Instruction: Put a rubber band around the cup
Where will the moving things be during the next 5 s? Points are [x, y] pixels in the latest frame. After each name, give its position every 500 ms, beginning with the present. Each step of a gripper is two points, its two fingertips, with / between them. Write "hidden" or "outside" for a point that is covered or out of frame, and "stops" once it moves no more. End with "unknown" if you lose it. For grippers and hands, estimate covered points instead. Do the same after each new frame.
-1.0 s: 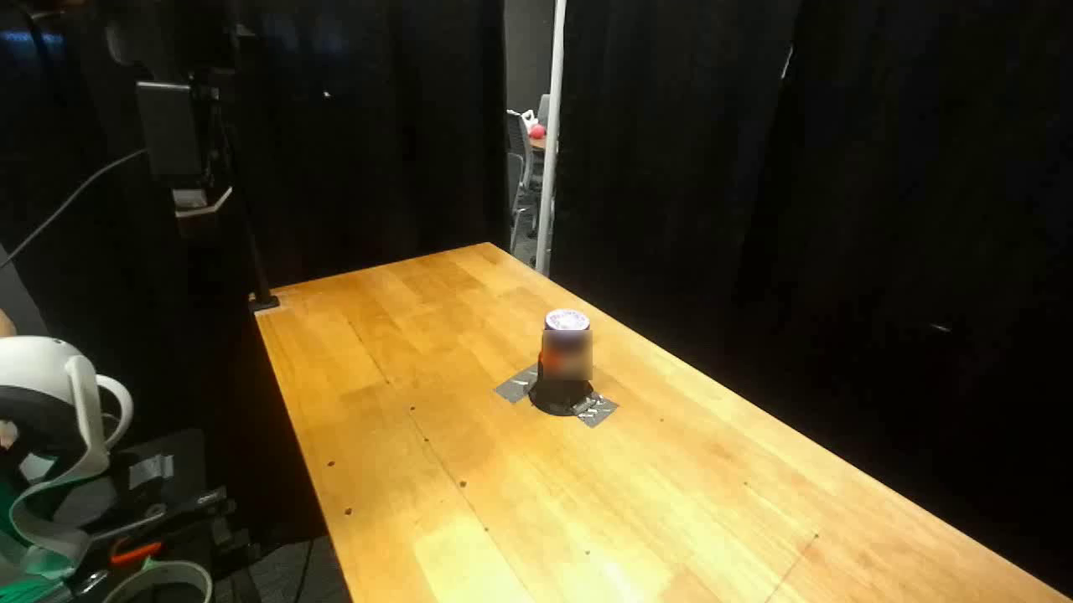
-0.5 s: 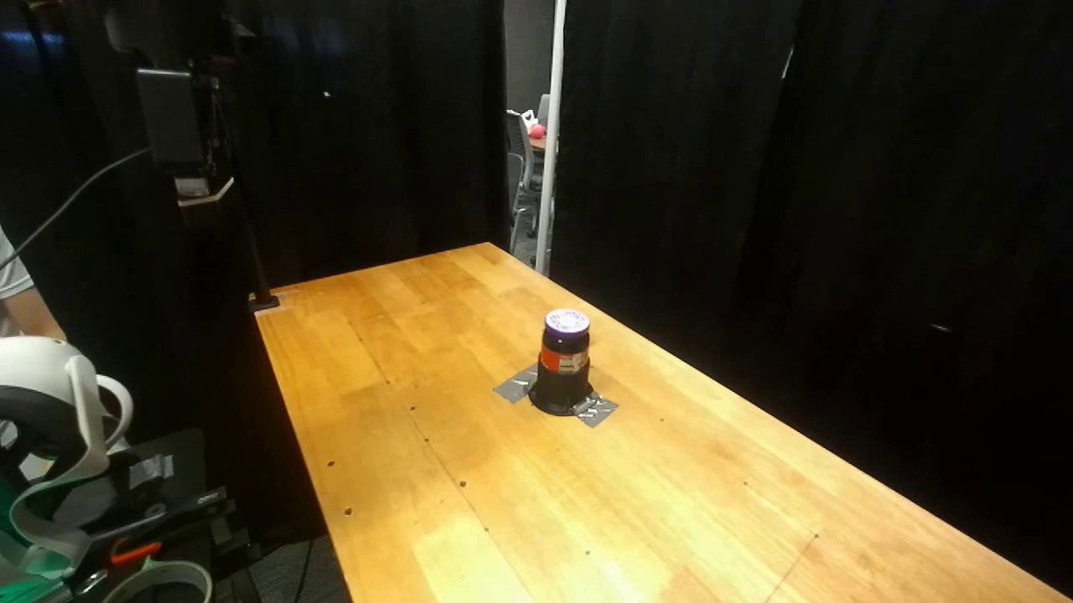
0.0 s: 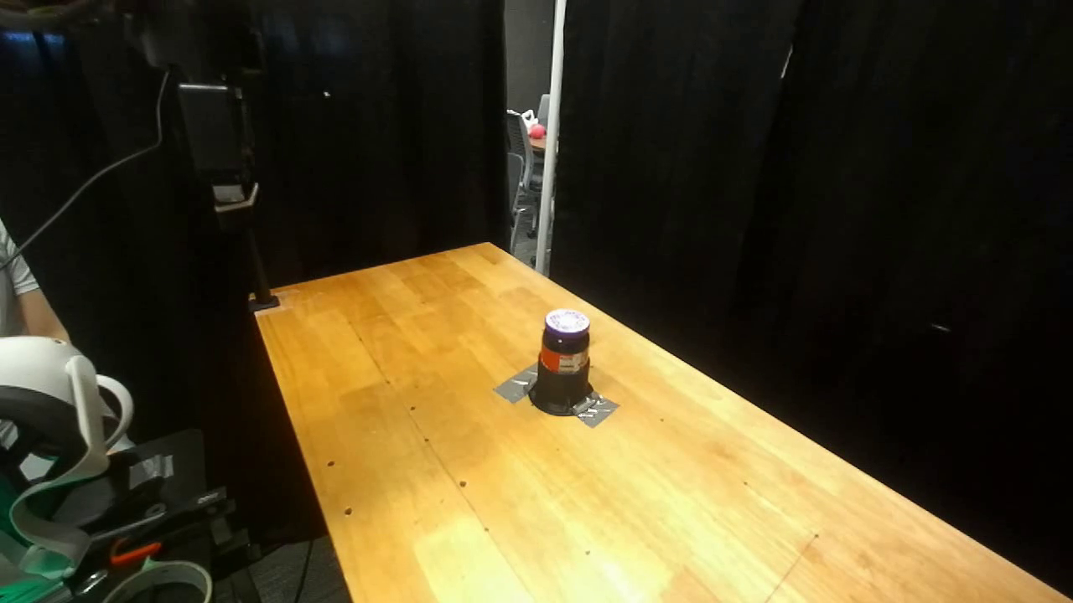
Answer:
tan rubber band: [238, 199] [395, 215] [503, 246] [556, 279] [572, 303] [584, 325] [580, 332] [575, 337] [562, 345] [551, 357] [548, 355]
gripper: [246, 228]/[251, 206] [415, 235]/[389, 220] [523, 263]/[490, 244] [577, 295]/[545, 273] [604, 325]/[573, 301] [600, 345]/[572, 317] [586, 360]/[561, 330] [583, 357]/[559, 325] [565, 359]/[543, 324] [542, 374]/[522, 339] [527, 368]/[519, 353]

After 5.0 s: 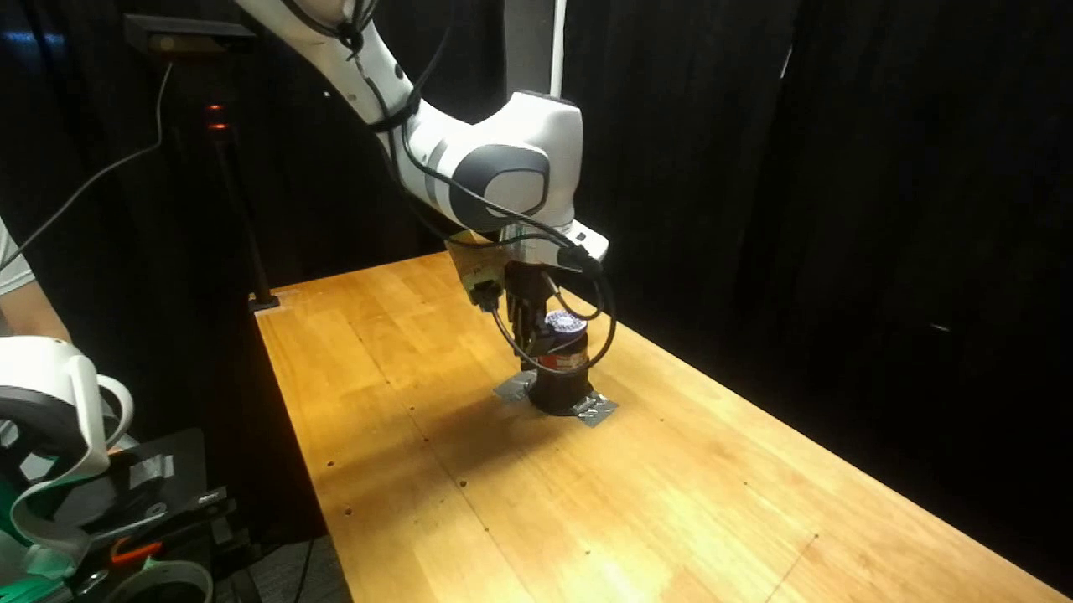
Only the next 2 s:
tan rubber band: [548, 355] [548, 350] [543, 343] [535, 336] [526, 328]
gripper: [527, 368]/[519, 353] [529, 367]/[527, 361] [541, 358]/[540, 351] [523, 342]/[521, 335] [513, 340]/[511, 333]

